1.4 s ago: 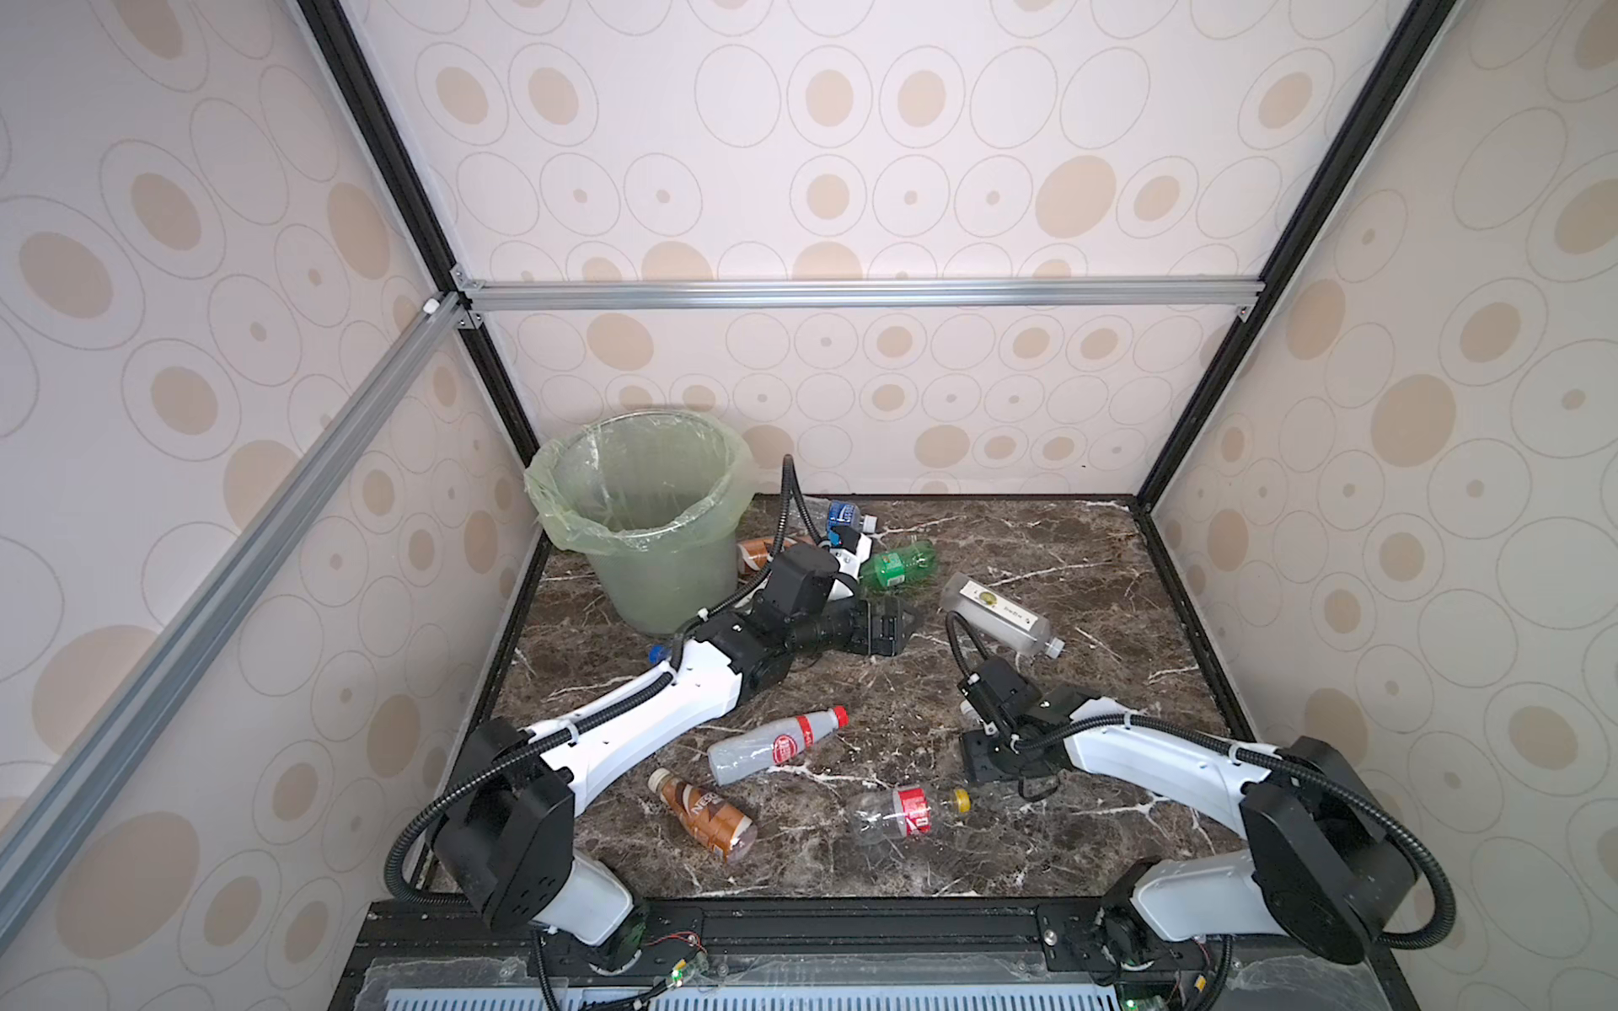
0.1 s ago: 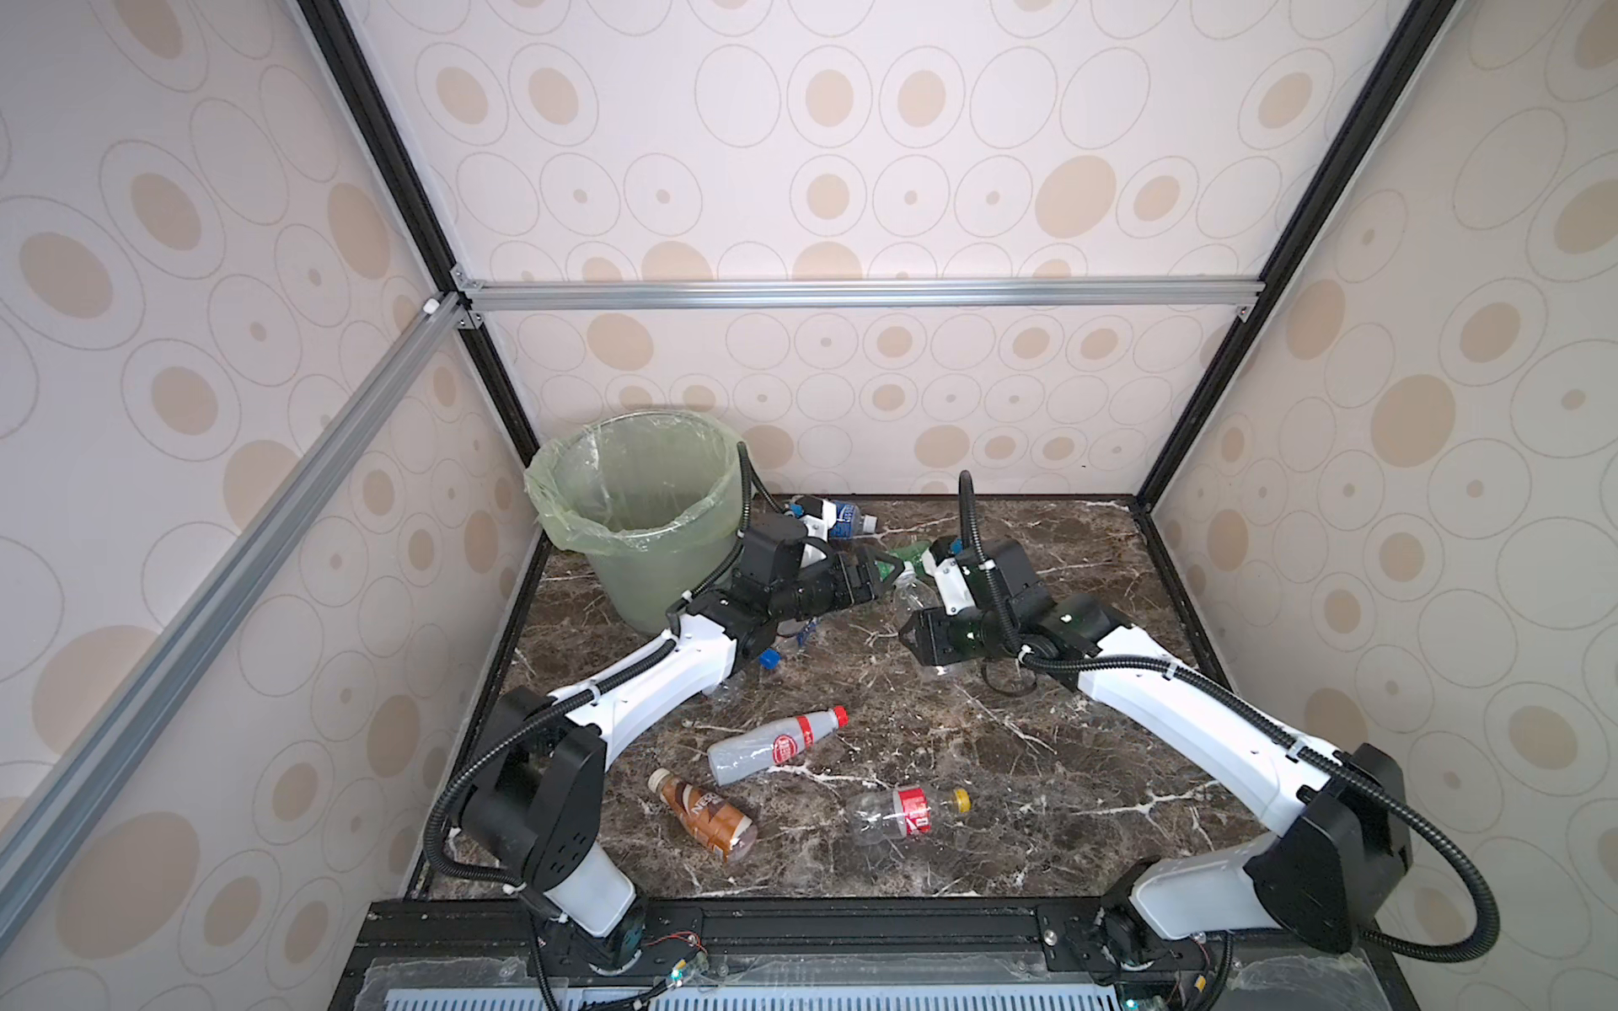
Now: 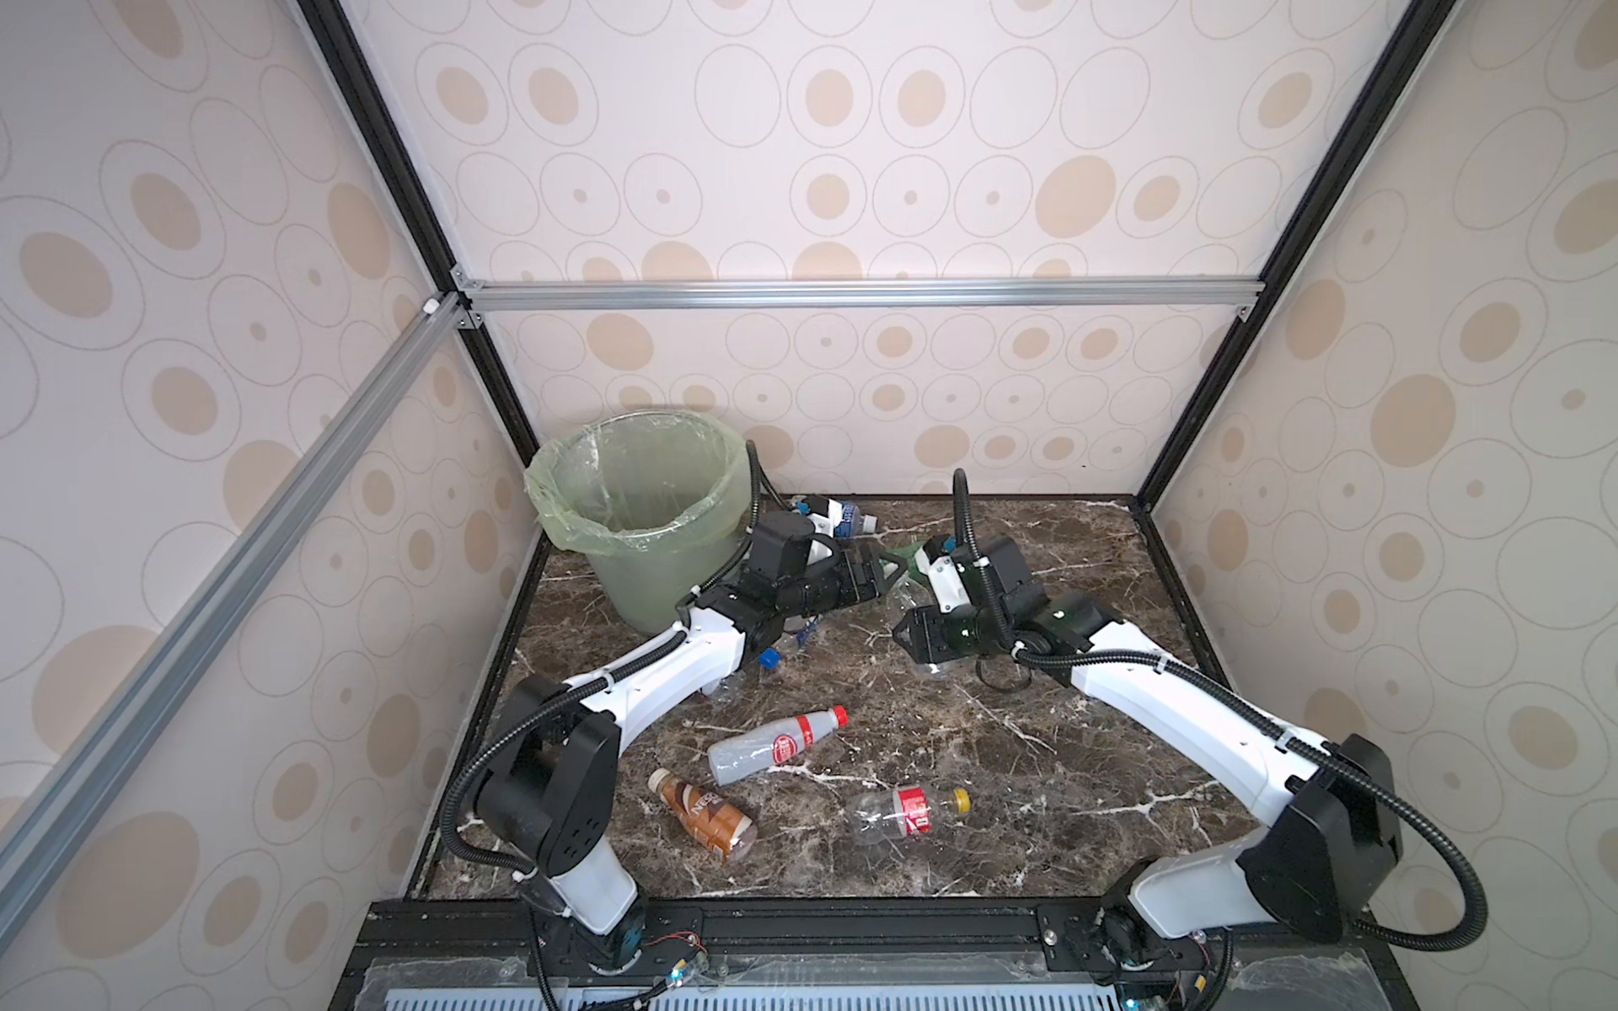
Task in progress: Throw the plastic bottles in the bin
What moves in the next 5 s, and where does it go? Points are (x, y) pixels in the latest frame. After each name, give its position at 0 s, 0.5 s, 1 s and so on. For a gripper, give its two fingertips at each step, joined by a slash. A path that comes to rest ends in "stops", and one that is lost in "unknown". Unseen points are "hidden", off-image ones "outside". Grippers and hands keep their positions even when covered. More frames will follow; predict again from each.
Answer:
clear unlabeled bottle: (920, 617) (911, 608) (902, 600) (892, 591) (849, 531) (763, 448) (657, 390) hidden hidden hidden hidden
robot's left gripper: (863, 579)/(903, 564) (875, 576)/(900, 566) (880, 569)/(895, 562) (879, 546)/(895, 540) (834, 482)/(853, 478) (727, 359)/(752, 356) (589, 291)/(623, 287) (602, 377)/(679, 366) (646, 370)/(727, 360) (779, 511)/(844, 511) (806, 580)/(865, 580)
robot's right gripper: (893, 632)/(922, 626) (877, 636)/(905, 630) (874, 631)/(905, 623) (872, 625)/(917, 613) (878, 599)/(932, 581) (836, 521)/(889, 499) (799, 496)/(853, 469) (798, 518)/(851, 492) (810, 535)/(864, 509) (878, 620)/(934, 592) (921, 709)/(978, 685)

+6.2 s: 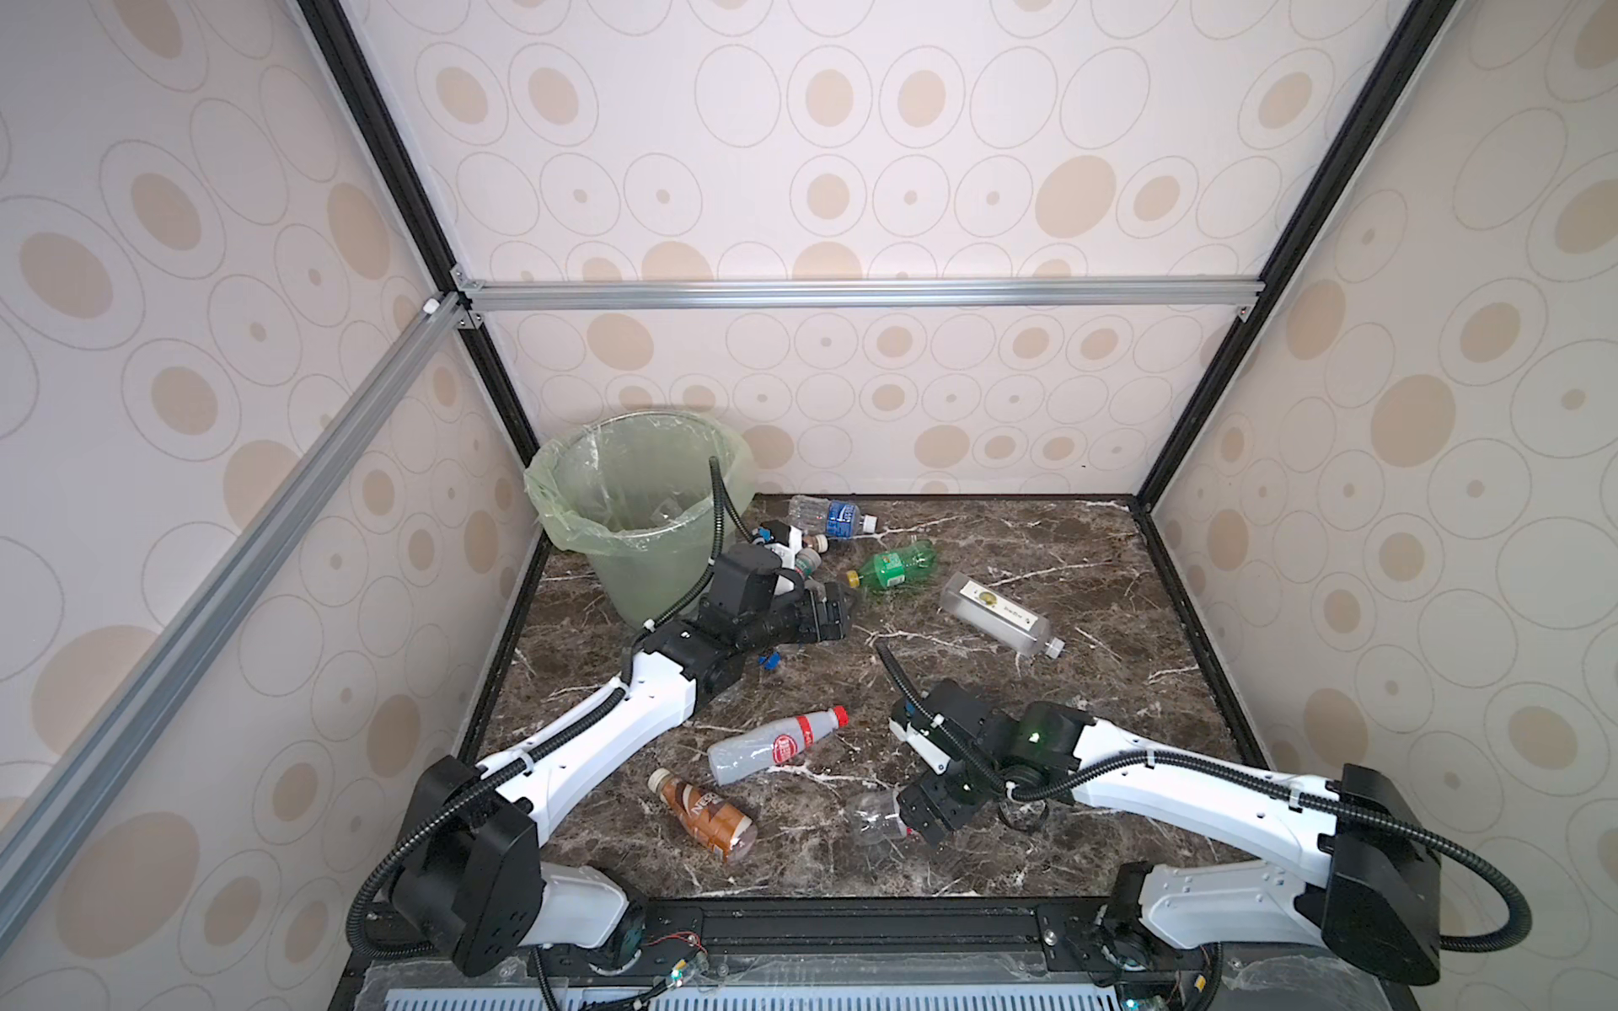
yellow-capped cola bottle: (908, 811) (911, 801) (914, 791) (918, 781) (941, 766) (925, 705) (913, 607) (906, 576) (899, 545) stops
robot's left gripper: (804, 602)/(861, 599) (805, 605)/(861, 601) (803, 609)/(860, 604) (801, 612)/(857, 607) (799, 616)/(855, 611) (799, 616)/(854, 610) (808, 613)/(861, 605) (852, 604)/(902, 603) (887, 597)/(927, 596) (904, 594)/(927, 593) (907, 592)/(924, 592)
robot's right gripper: (895, 821)/(943, 777) (887, 826)/(933, 781) (889, 822)/(938, 778) (892, 799)/(943, 762) (903, 761)/(942, 744) (894, 692)/(926, 685) (881, 589)/(912, 589) (873, 532)/(902, 537) (875, 513)/(904, 521) stops

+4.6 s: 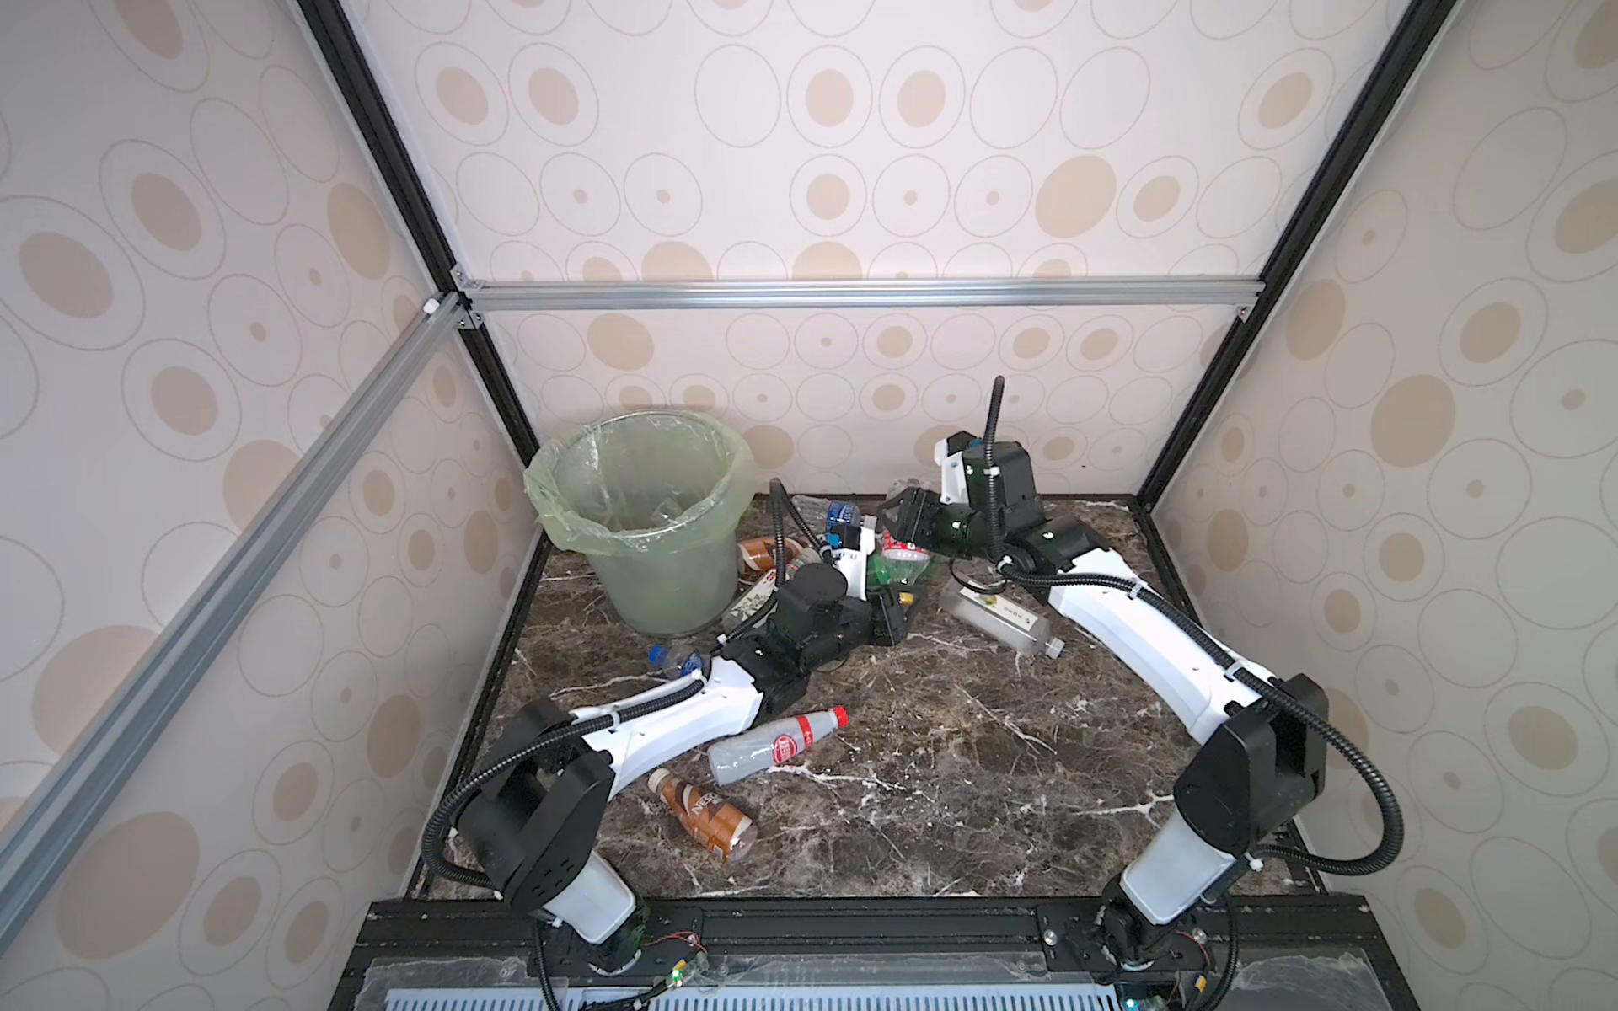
yellow-capped cola bottle: (900, 536) (900, 536) (880, 502) (837, 447) (694, 312) (602, 235) hidden hidden hidden hidden hidden
robot's left gripper: (907, 593)/(925, 593) (905, 591)/(922, 591) (883, 590)/(902, 590) (833, 512)/(856, 513) (703, 363)/(732, 362) (628, 385)/(663, 380) (622, 403)/(702, 389) (699, 499)/(764, 489) (741, 578)/(798, 568) (745, 582)/(797, 565) (739, 572)/(787, 550)
robot's right gripper: (878, 508)/(906, 516) (877, 507)/(910, 517) (898, 487)/(951, 499) (899, 511)/(956, 508) (864, 519)/(923, 492) (859, 523)/(918, 497) (852, 527)/(911, 502) (847, 572)/(902, 544) (831, 708)/(876, 672) (792, 756)/(836, 715) (781, 763)/(829, 721)

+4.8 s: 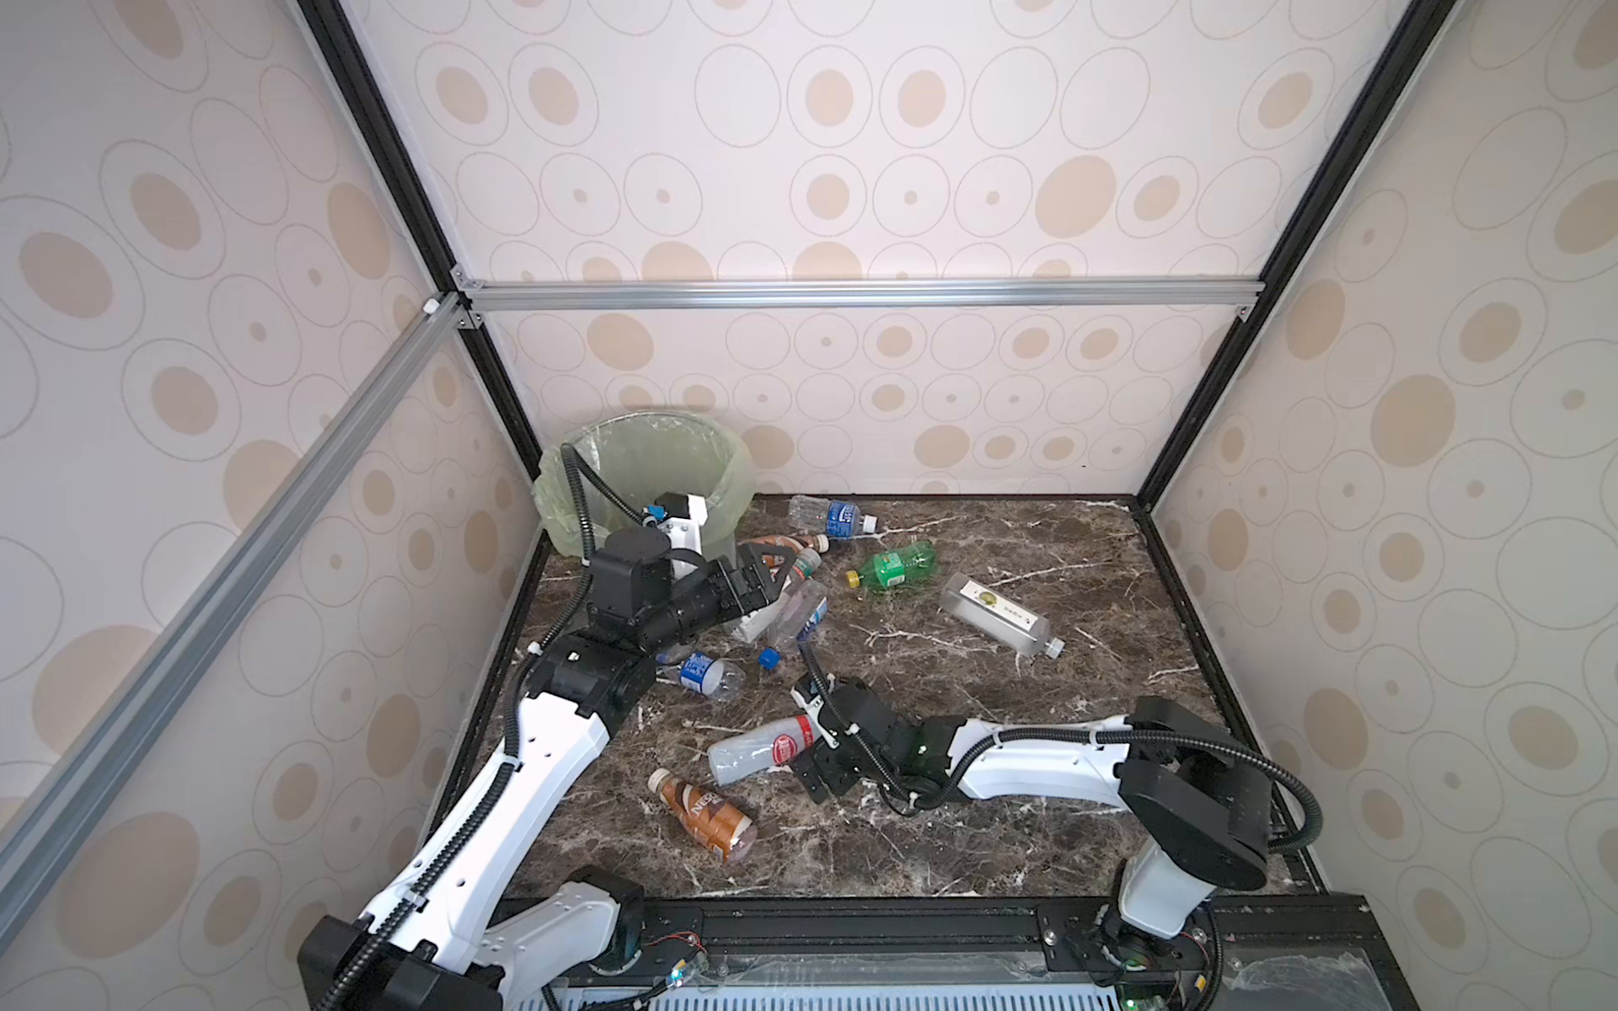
red-capped frosted bottle: (774, 743) (771, 736) (769, 703) stops
brown coffee bottle: (705, 814) (705, 814) (705, 814) (705, 814) (705, 814) (705, 814) (705, 814) (705, 814) (707, 811) (710, 778) (711, 702)
robot's left gripper: (742, 575)/(791, 554) (738, 577)/(786, 554) (731, 584)/(778, 560) (729, 602)/(777, 578) (701, 657)/(760, 636) (655, 722)/(716, 682) (645, 804)/(692, 754) (666, 812)/(700, 768) (673, 800)/(691, 775) (670, 779)/(686, 757) (677, 667)/(696, 649)
robot's right gripper: (784, 764)/(831, 722) (775, 745)/(825, 707) (792, 712)/(846, 685) (806, 698)/(860, 674) (813, 692)/(869, 667) (832, 688)/(887, 661) (840, 694)/(895, 666) (847, 691)/(902, 664) (846, 692)/(901, 666) (844, 692)/(898, 665) (841, 682)/(894, 653)

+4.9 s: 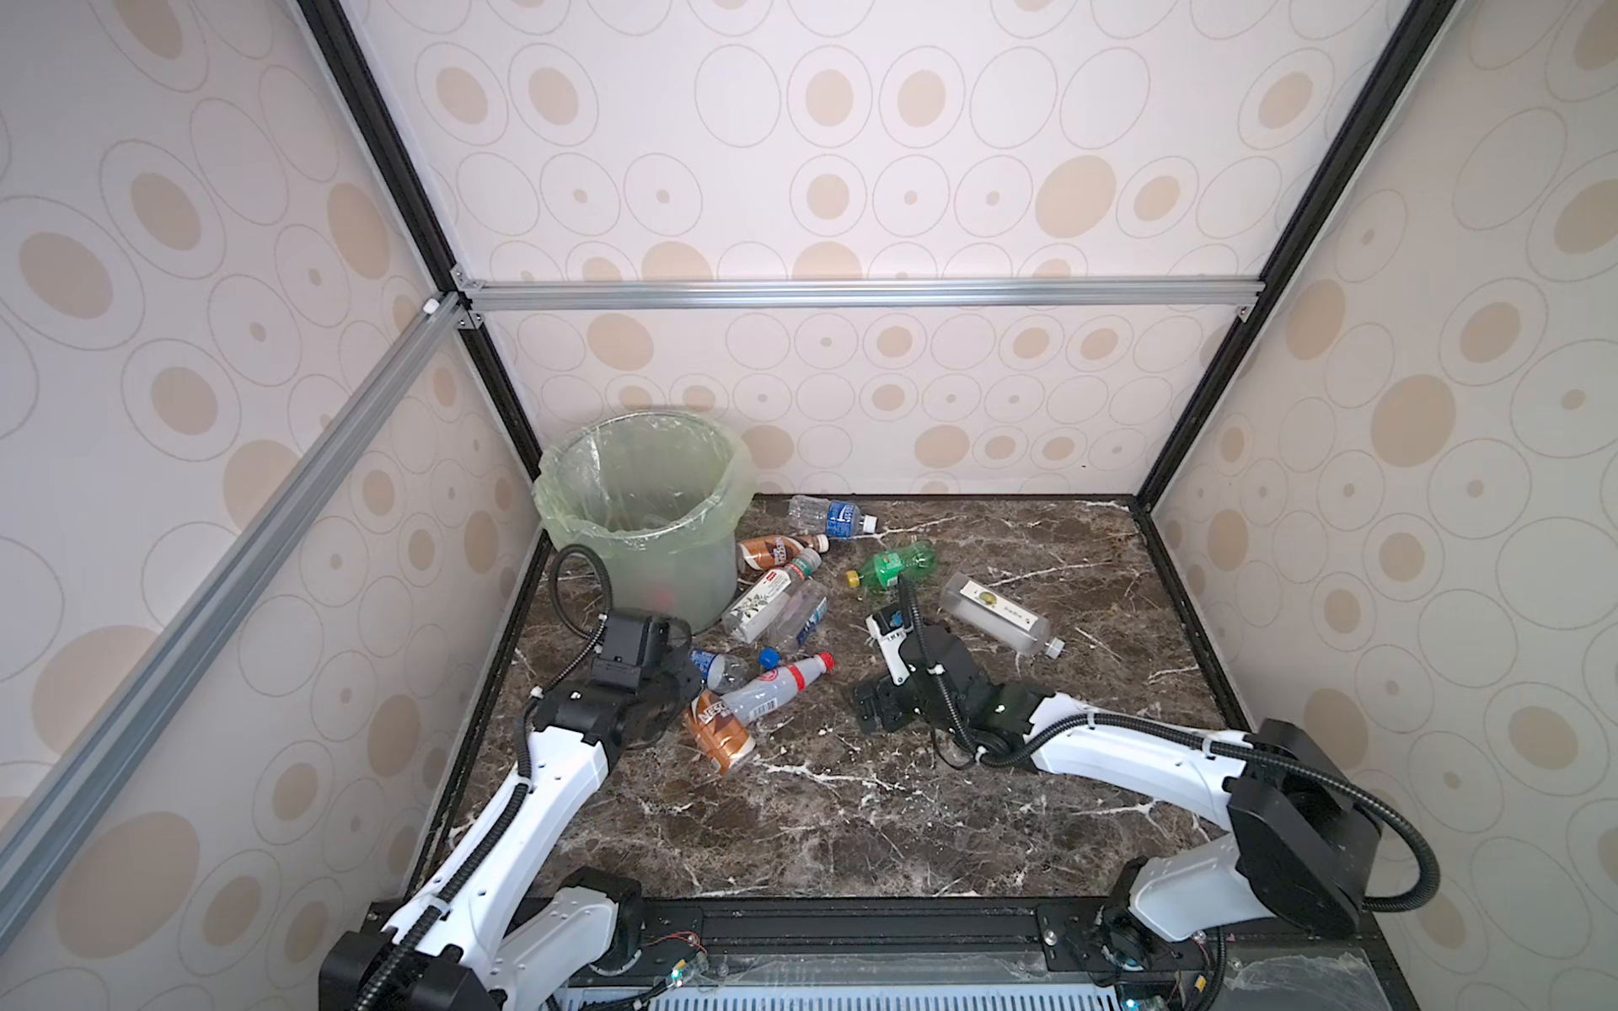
brown coffee bottle: (710, 723) (715, 617) (683, 442) (597, 311) (604, 369) (642, 500) hidden hidden hidden hidden hidden
robot's left gripper: (676, 691)/(694, 673) (682, 572)/(701, 556) (637, 392)/(662, 377) (547, 257)/(582, 243) (544, 312)/(578, 299) (584, 327)/(671, 309) (716, 433)/(792, 430) (778, 555)/(846, 560) (823, 611)/(887, 620) (826, 620)/(889, 629) (821, 628)/(884, 633)
robot's right gripper: (840, 689)/(893, 661) (836, 652)/(887, 616) (817, 598)/(872, 559) (814, 583)/(870, 543) (809, 590)/(864, 551) (809, 597)/(865, 558) (840, 633)/(897, 601) (965, 602)/(1030, 596) (975, 626)/(1032, 612) (987, 628)/(1042, 613) (975, 640)/(1022, 630)

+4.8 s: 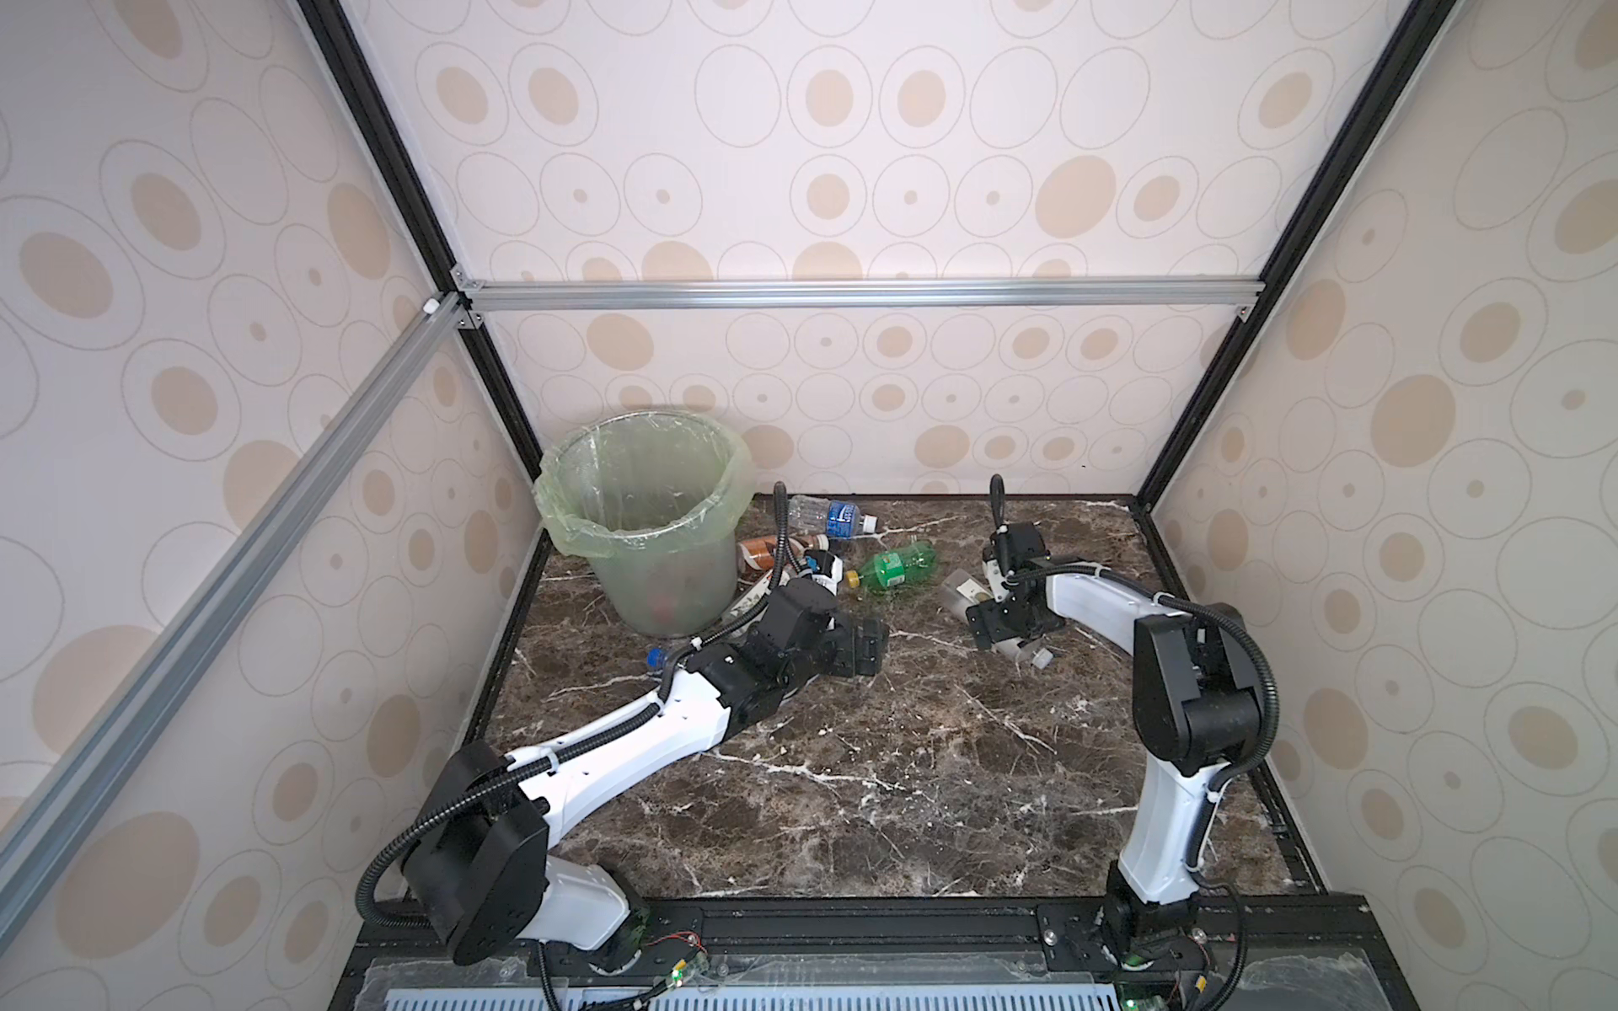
square white-labeled bottle: (994, 619) (983, 626) (969, 614) (956, 593) (937, 583) (922, 576) (908, 570) (875, 548) (822, 487) (724, 403) (614, 360)
robot's left gripper: (823, 624)/(887, 631) (820, 629)/(882, 633) (826, 619)/(889, 621) (846, 601)/(904, 594) (880, 558)/(931, 542) (884, 558)/(931, 541) (890, 543)/(917, 533) (851, 517)/(878, 508) (800, 446)/(831, 440) (684, 351)/(727, 346) (538, 322)/(589, 307)
robot's right gripper: (980, 634)/(1031, 622) (973, 652)/(1012, 643) (956, 639)/(992, 632) (951, 622)/(985, 616) (929, 620)/(961, 612) (915, 610)/(946, 603) (902, 605)/(942, 594) (907, 600)/(959, 581) (906, 603)/(959, 584) (838, 629)/(888, 600) (834, 629)/(883, 600)

